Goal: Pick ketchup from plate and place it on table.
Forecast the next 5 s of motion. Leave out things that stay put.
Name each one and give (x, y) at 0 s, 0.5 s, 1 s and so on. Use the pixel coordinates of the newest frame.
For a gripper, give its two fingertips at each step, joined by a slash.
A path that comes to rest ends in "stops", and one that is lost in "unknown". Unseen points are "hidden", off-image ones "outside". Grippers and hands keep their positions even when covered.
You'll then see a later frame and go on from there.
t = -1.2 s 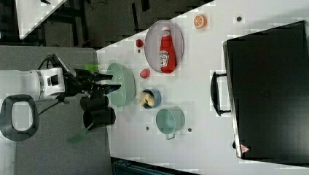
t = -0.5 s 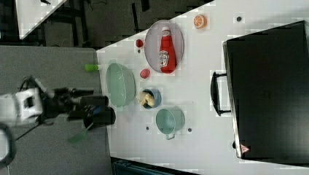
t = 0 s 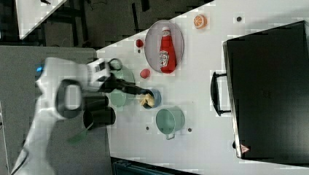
red ketchup bottle: (167, 53) (167, 53) (167, 53) (167, 53) (167, 52) (167, 52) (155, 51) (142, 50) (128, 48) (147, 69) (164, 85)
black robot gripper: (153, 93)/(145, 90) (157, 80)/(151, 77) (163, 69)/(157, 66) (170, 61)/(164, 59) (174, 60)/(168, 58) (177, 59)/(171, 57) (166, 59)/(160, 57) (153, 60)/(146, 58) (141, 60)/(133, 59) (158, 81)/(151, 78) (173, 96)/(166, 93)

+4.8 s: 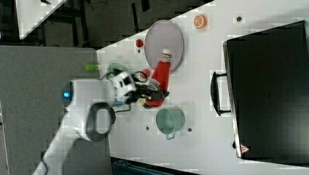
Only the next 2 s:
red ketchup bottle: (159, 82) (173, 88) (186, 94) stops
black robot gripper: (169, 94)/(162, 90) (178, 100)/(172, 96) (187, 106)/(183, 102) (168, 93)/(158, 86) (154, 83)/(138, 73)

